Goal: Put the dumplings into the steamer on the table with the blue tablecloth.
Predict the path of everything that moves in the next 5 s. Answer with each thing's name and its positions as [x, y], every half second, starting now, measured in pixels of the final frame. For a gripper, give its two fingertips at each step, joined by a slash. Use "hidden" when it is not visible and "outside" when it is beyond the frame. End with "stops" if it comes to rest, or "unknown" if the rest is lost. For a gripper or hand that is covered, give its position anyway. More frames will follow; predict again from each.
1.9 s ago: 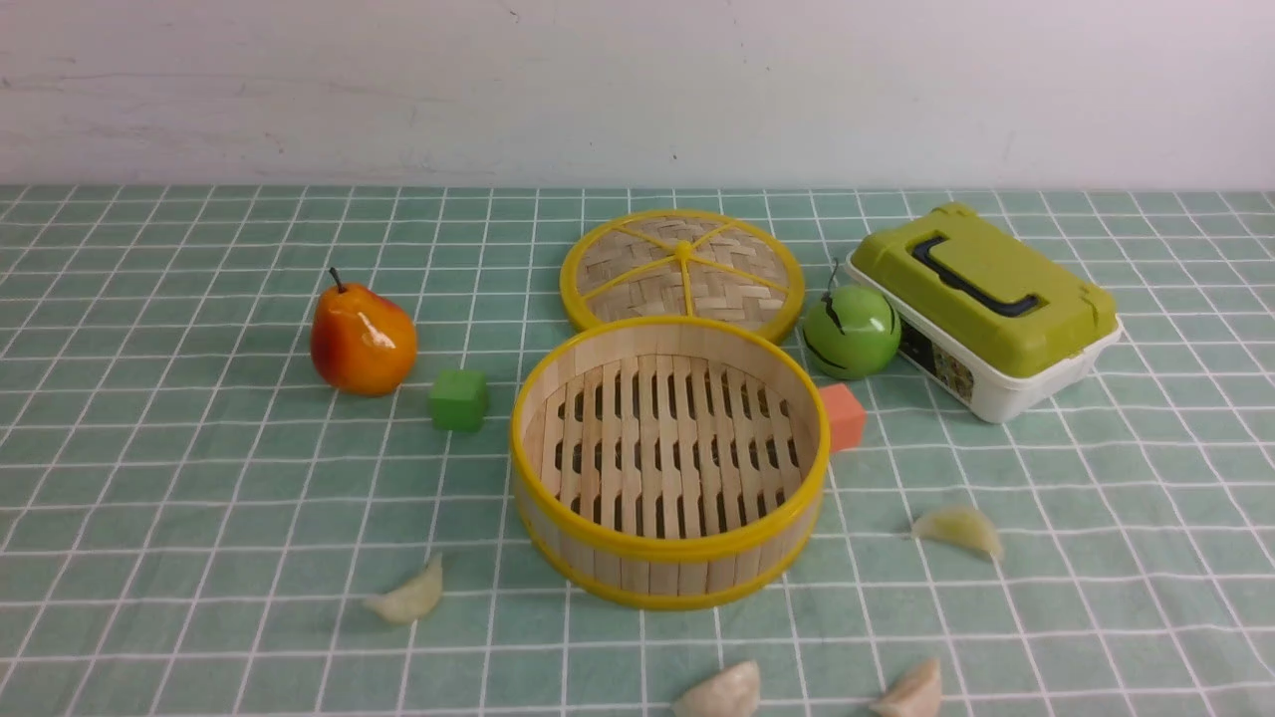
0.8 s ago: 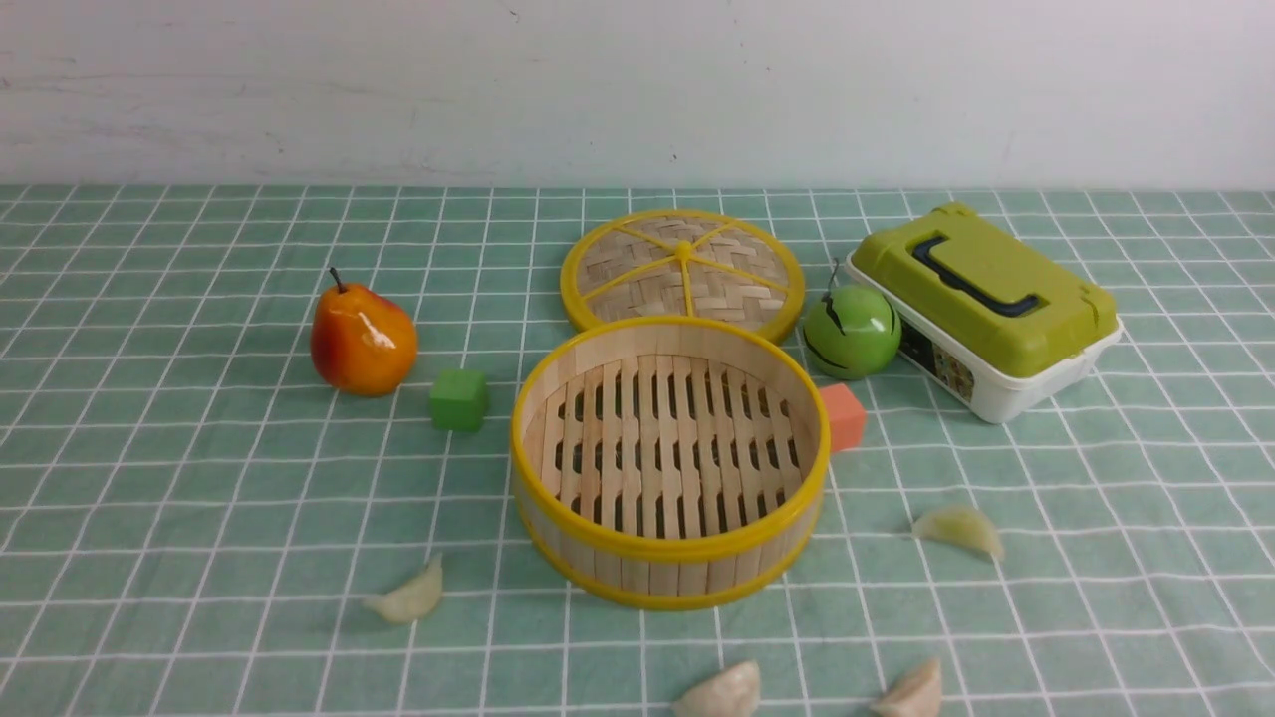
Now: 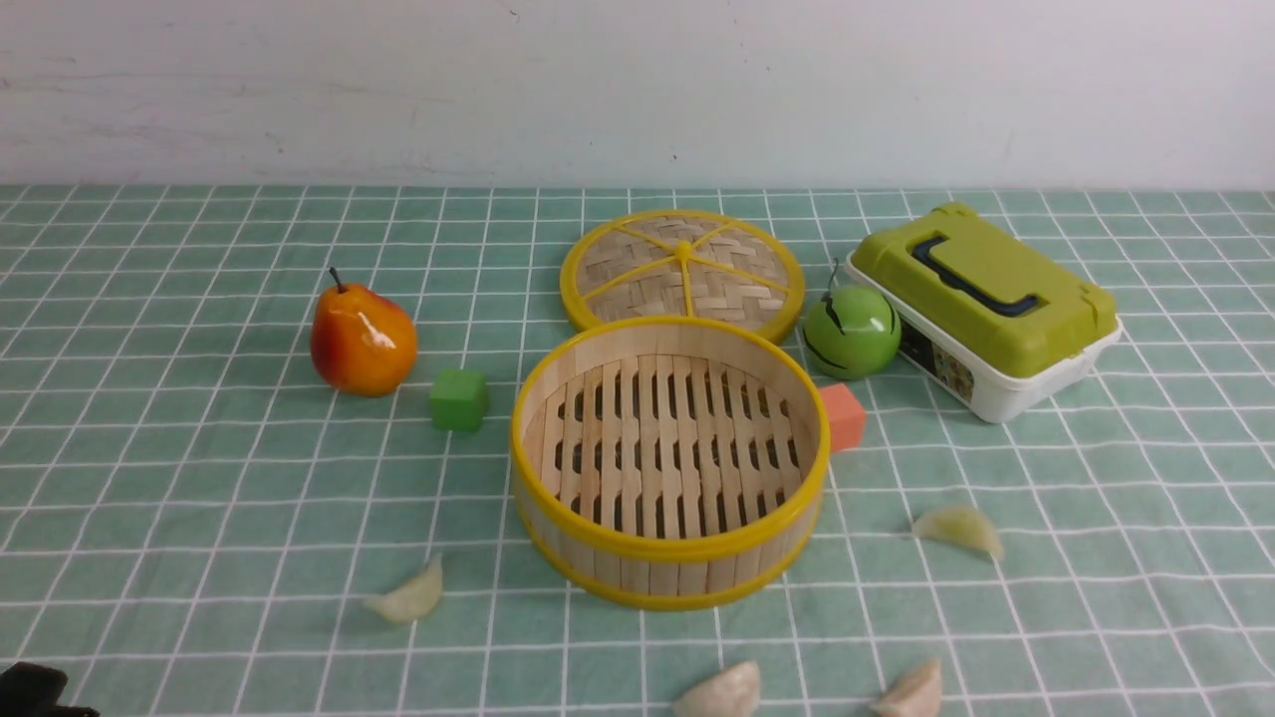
pale green dumpling: [408, 596] [408, 596] [408, 596] [408, 596] [408, 598] [459, 517] [626, 397] [711, 418] [714, 417] hidden hidden
robot's left gripper: outside/[57, 687] [122, 712]/[107, 675] [121, 607]/[121, 607] [286, 595]/[339, 609] [366, 575]/[452, 596] [387, 586]/[428, 593] [682, 366]/[724, 368] [703, 421]/[752, 424] [651, 309]/[732, 327] [675, 606]/[753, 676] [697, 692]/outside
robot's right gripper: outside outside outside [1138, 600]/[1139, 600] [1143, 600]/[1144, 599] [1143, 586]/[1147, 584] [1142, 584]/[1147, 580] [1168, 614]/[1175, 608] [1166, 599]/[1174, 592] [1165, 603]/[1177, 594] [1156, 613]/[1170, 603]

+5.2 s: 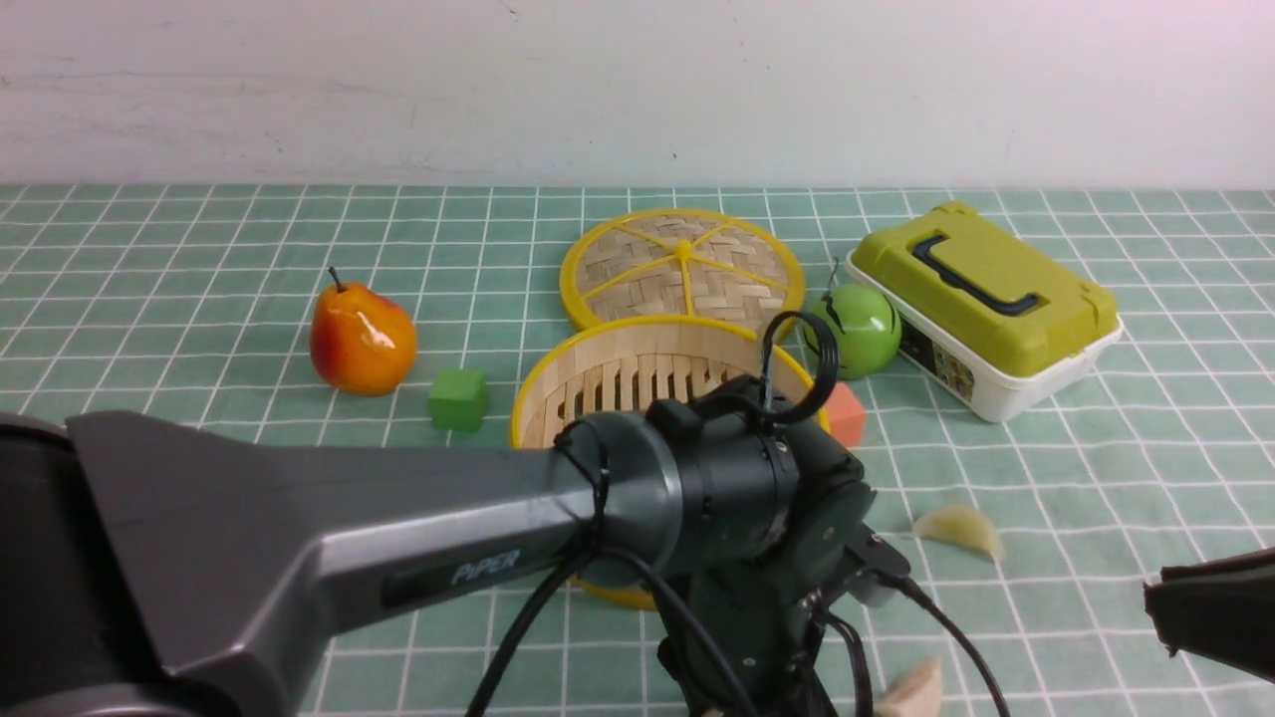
white dumpling: hidden [685, 424] [590, 417] [592, 428] stops
pale green dumpling: [958, 530] [958, 530] [958, 530] [958, 530] [958, 530] [956, 530] [845, 461] [674, 408] [658, 482] stops
robot's left gripper: [715, 712]/outside [679, 418]/[720, 433] [580, 429]/[616, 430] [552, 347]/[617, 352] [438, 443]/[445, 444] outside [322, 715]/[322, 715] outside outside outside outside
robot's right gripper: [1155, 614]/[1170, 603] [1155, 614]/[1171, 602] [1147, 585]/[1164, 573] [1122, 528]/[1148, 515] [971, 500]/[1032, 452] [940, 544]/[970, 502] [901, 430]/[920, 411] [644, 456]/[666, 438] [665, 482]/[732, 433] [877, 648]/[944, 611] [866, 680]/[952, 682]

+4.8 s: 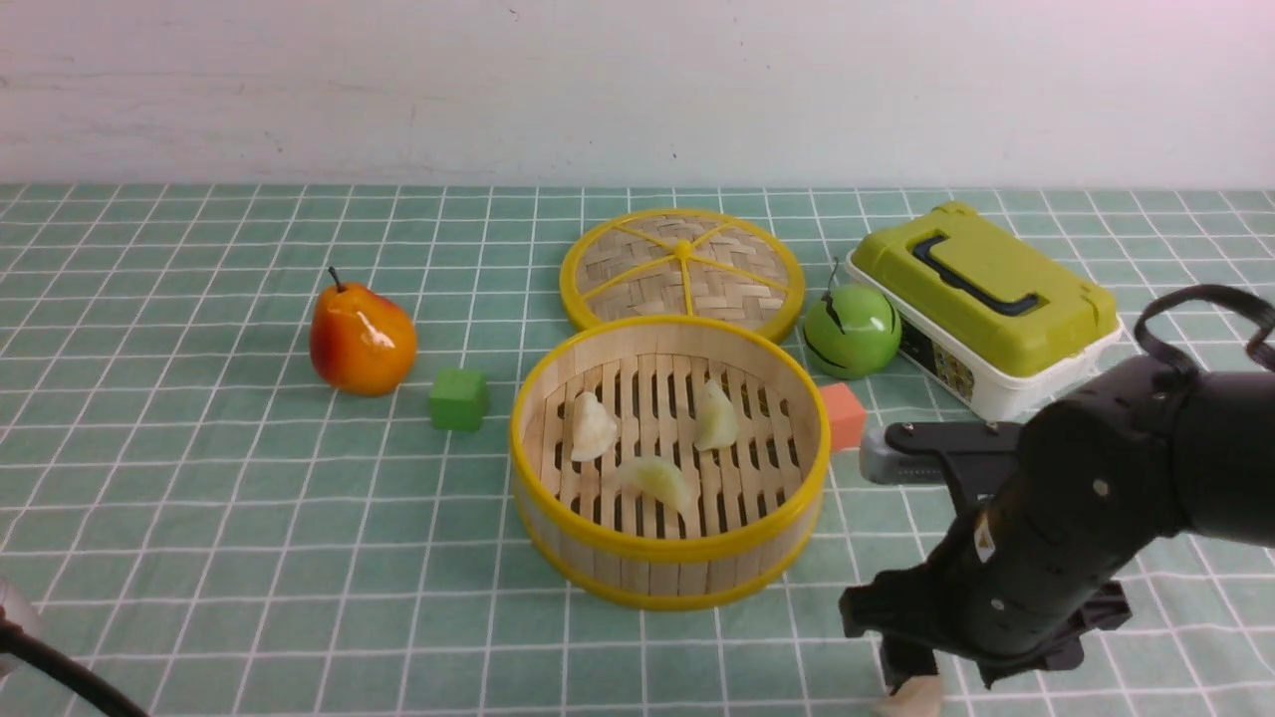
white dumpling: [910, 693] [904, 676] [870, 569] [787, 495] [735, 466] stops
robot's right gripper: [885, 665]/[972, 660] outside/[934, 711] [870, 709]/[910, 698] [735, 447]/[770, 437] [700, 449]/[763, 432] [709, 349]/[725, 338] [937, 306]/[937, 306] [973, 308]/[975, 307] [1079, 455]/[1082, 453] outside outside

